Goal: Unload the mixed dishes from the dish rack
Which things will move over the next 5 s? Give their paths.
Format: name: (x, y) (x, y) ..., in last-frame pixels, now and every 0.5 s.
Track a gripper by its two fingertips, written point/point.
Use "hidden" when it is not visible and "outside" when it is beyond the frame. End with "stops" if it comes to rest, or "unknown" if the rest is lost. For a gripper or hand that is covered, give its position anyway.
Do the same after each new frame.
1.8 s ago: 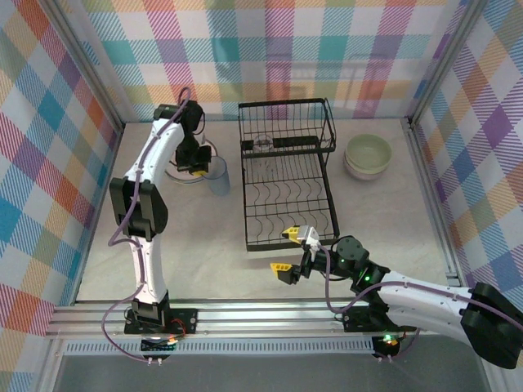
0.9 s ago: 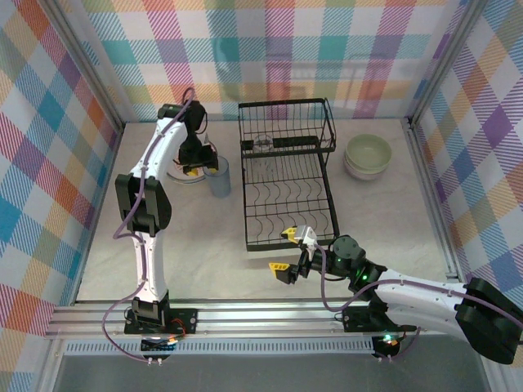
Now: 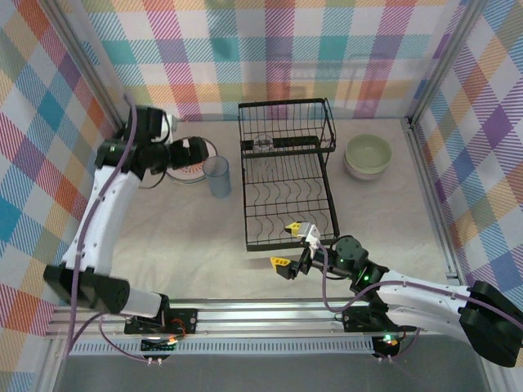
robot's left gripper: (171, 161)/(201, 152) (180, 207)/(202, 199) (205, 239)/(227, 235) (229, 241)/(249, 242) (237, 237)/(253, 238) (245, 238)/(247, 238) (247, 238)/(247, 238) (247, 238)/(248, 238) (247, 242)/(248, 242) stops
robot's right gripper: (271, 257)/(285, 230) (273, 255)/(287, 228) (276, 251)/(294, 226) (281, 244)/(301, 222) (285, 229)/(309, 212) (270, 207)/(293, 192) (262, 185)/(285, 172) (260, 172)/(283, 163) (258, 164)/(281, 155) (254, 167)/(276, 153) (252, 166)/(273, 151)

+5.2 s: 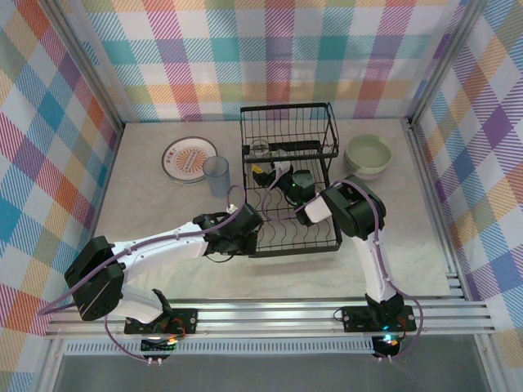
clear plastic cup: (261, 158) (262, 158) (269, 163) (276, 170) (284, 177) (293, 182) (301, 187) (310, 193) (316, 195) (320, 198) (316, 208)
robot's left gripper: (248, 246)/(249, 246) (249, 246)/(250, 246) (249, 245)/(249, 245) (250, 241)/(250, 241) (251, 239)/(251, 239) (246, 234)/(255, 234) (234, 223)/(259, 225) (218, 223)/(243, 227) (235, 224)/(256, 233) (264, 223)/(280, 244) (278, 215)/(290, 234)
robot's right gripper: (256, 164)/(272, 153) (259, 164)/(272, 156) (265, 168)/(278, 161) (274, 176)/(286, 170) (283, 184)/(295, 177) (293, 189)/(305, 184) (300, 192)/(312, 187) (309, 195)/(321, 193) (319, 195)/(330, 199) (324, 195)/(332, 203) (321, 202)/(327, 211)

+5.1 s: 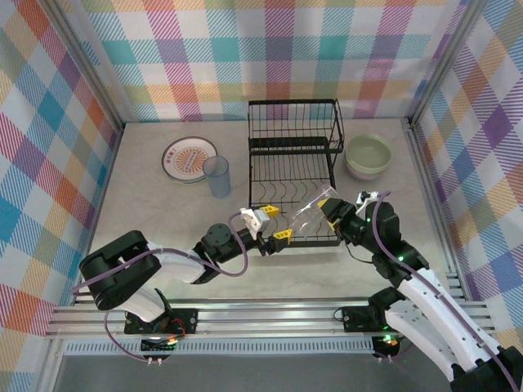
clear plastic cup: (315, 210) (308, 218) (285, 210) (293, 201) (298, 199) (299, 198) (298, 198) (295, 199) (293, 200) (290, 200) (288, 202)
robot's left gripper: (280, 212)/(292, 230) (284, 209)/(294, 222) (285, 208)/(291, 213) (255, 209)/(270, 220) (230, 209)/(248, 221) (225, 215)/(243, 226) (224, 216)/(241, 227) (223, 216)/(240, 227) stops
robot's right gripper: (321, 204)/(326, 213) (320, 209)/(324, 219) (317, 209)/(323, 220) (285, 183)/(310, 183) (278, 194)/(300, 179) (286, 197)/(306, 180) (286, 200)/(306, 182) (282, 197)/(304, 183) (280, 213)/(303, 200) (277, 207)/(302, 198) (277, 203)/(303, 197)

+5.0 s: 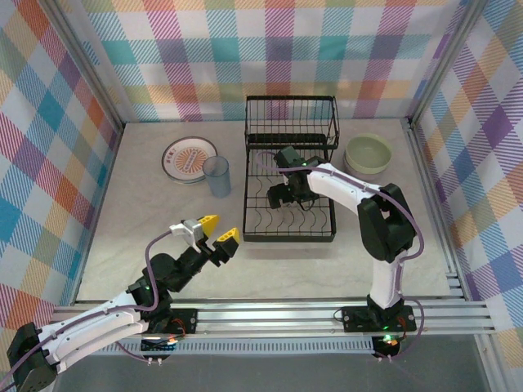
clear plastic cup: (288, 202) (288, 202) (293, 196) (304, 196) (315, 198) (317, 201) (319, 203) (314, 210) (279, 194) (239, 172) (217, 159)
robot's left gripper: (220, 217)/(237, 229) (217, 217)/(234, 228) (219, 218)/(241, 233) (245, 225)/(264, 243) (285, 212)/(301, 234) (292, 206)/(309, 224) (301, 208)/(308, 214) (303, 213)/(304, 214) (267, 198)/(268, 199) (199, 170)/(200, 170) (201, 157)/(202, 157)
robot's right gripper: (277, 203)/(303, 197) (278, 203)/(298, 198) (280, 194)/(301, 191) (294, 188)/(313, 193) (308, 191)/(320, 203) (310, 193)/(319, 207) (311, 195)/(319, 210) (310, 192)/(321, 210) (329, 185)/(349, 193) (307, 211)/(327, 201) (288, 236)/(304, 217)

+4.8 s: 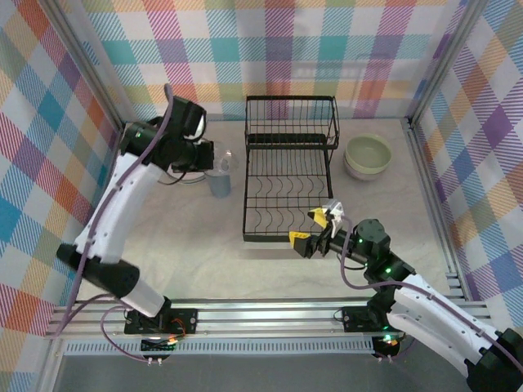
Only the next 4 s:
robot's left gripper: (204, 162)/(205, 162) (199, 156)/(201, 156) (197, 154)/(198, 154) (198, 157)/(199, 157) (200, 158)/(201, 158) (195, 157)/(216, 155) (180, 152)/(211, 147) (160, 200)/(190, 194) (158, 207)/(187, 200)
robot's right gripper: (291, 232)/(308, 213) (285, 236)/(301, 217) (285, 236)/(300, 216) (284, 235)/(300, 216) (283, 235)/(300, 216) (284, 234)/(301, 215) (296, 225)/(318, 211) (340, 194)/(372, 191) (373, 203)/(401, 213)

